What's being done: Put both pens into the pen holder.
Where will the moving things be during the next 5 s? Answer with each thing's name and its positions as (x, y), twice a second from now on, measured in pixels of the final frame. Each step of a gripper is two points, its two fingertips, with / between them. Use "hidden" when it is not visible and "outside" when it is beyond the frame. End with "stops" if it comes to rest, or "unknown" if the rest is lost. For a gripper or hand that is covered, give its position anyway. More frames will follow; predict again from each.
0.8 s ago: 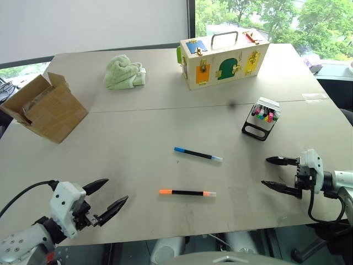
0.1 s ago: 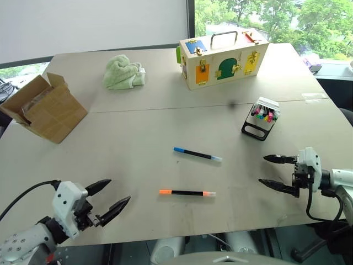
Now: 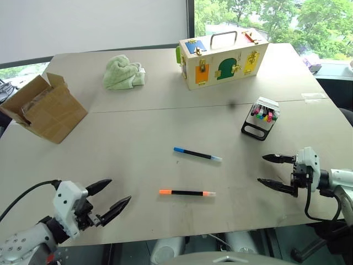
black pen with orange ends: (188, 193) (188, 193) (187, 191) (186, 188) (190, 168) (200, 139) (208, 135) (272, 98) (270, 103) (262, 109) (256, 111)
left gripper: (112, 180)/(131, 196) (149, 169)/(161, 192) (174, 168)/(178, 191) (177, 178)/(176, 191) (181, 169)/(181, 173) (190, 145)/(191, 149) (195, 138)/(200, 149) (183, 131)/(189, 146) (180, 127)/(189, 141) stops
right gripper: (262, 157)/(257, 179) (257, 161)/(255, 186) (254, 164)/(254, 193) (252, 162)/(254, 194) (242, 146)/(243, 168) (220, 122)/(218, 127) (210, 110)/(207, 112) (275, 72)/(269, 78) (259, 90)/(254, 98) (252, 100)/(248, 108) (250, 94)/(240, 115)

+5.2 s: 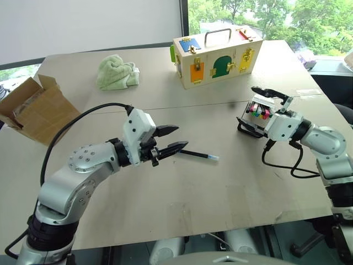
black pen with blue ends: (194, 155) (195, 153) (195, 152) (199, 145) (213, 125) (218, 116) (230, 113) (259, 110) (255, 112) (255, 114) (253, 112)
left gripper: (179, 128)/(189, 142) (177, 134)/(182, 156) (180, 137)/(180, 157) (188, 139)/(186, 152) (199, 131)/(199, 138) (203, 125)/(205, 132) (201, 121)/(206, 133) (202, 120)/(206, 134) (196, 112)/(201, 124) (195, 109)/(201, 121) (191, 110)/(199, 123)
right gripper: (251, 88)/(237, 117) (238, 124)/(228, 150) (242, 148)/(232, 171) (242, 141)/(230, 159) (232, 118)/(220, 125) (222, 102)/(214, 104) (230, 101)/(224, 103) (256, 97)/(249, 103) (252, 100)/(245, 106) (255, 97)/(242, 110) (263, 88)/(237, 113)

